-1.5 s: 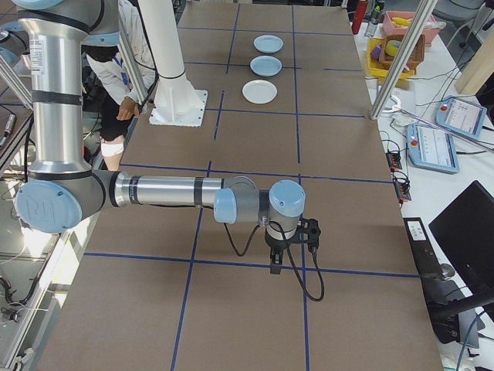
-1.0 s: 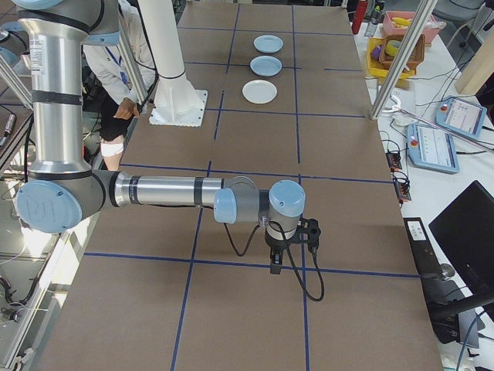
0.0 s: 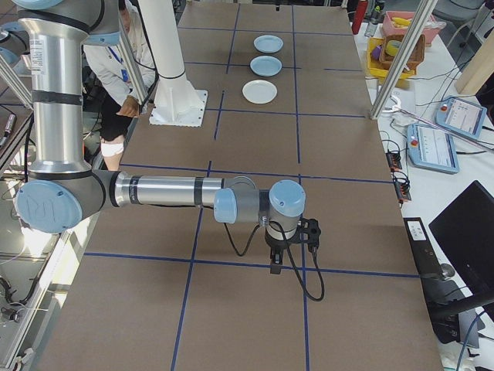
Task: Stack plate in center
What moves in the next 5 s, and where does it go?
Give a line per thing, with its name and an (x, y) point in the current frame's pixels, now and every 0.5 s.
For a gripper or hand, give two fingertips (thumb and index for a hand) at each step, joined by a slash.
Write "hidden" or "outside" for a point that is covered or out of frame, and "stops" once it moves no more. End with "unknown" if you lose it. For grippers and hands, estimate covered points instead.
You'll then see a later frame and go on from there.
light blue plate: (269, 44) (269, 44) (269, 44) (269, 44) (269, 44) (272, 41) (273, 43) (269, 55) (266, 65) stops
left gripper: (278, 11)/(278, 8) (275, 23)/(275, 20) (271, 35)/(271, 32) (270, 37)/(270, 35) (269, 37)/(269, 35) (271, 34)/(271, 32) (272, 34)/(272, 33) (271, 44)/(271, 41) (269, 53)/(269, 50) (270, 62)/(270, 59) (260, 77)/(261, 74)
hand on the left: (137, 113)/(128, 117) (135, 109)/(127, 114) (133, 105)/(125, 110) (132, 102)/(124, 107) (131, 99)/(123, 104) (128, 99)/(126, 105) (128, 102)/(128, 107) (133, 108)/(130, 112) (137, 114)/(131, 117) stops

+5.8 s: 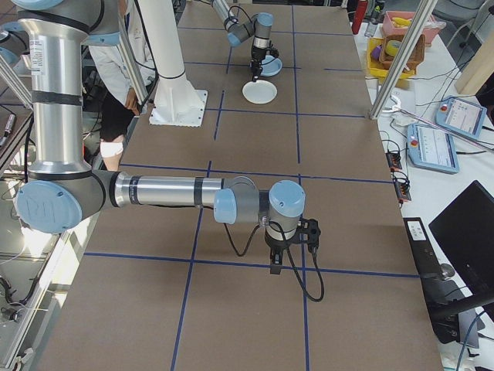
white plate: (259, 92) (260, 83) (261, 75) (264, 63) (266, 59) (266, 63) stops
left gripper: (254, 83)/(255, 80) (255, 74)/(256, 72) (256, 65)/(257, 64) (262, 55)/(262, 53) (266, 47)/(266, 45) (269, 45)/(269, 42) outside outside outside outside outside
hand on the right: outside outside outside outside outside (122, 62)/(125, 73) (123, 55)/(125, 63) (126, 44)/(125, 45) (129, 32)/(126, 27) (129, 28)/(126, 21) (129, 28)/(125, 21)

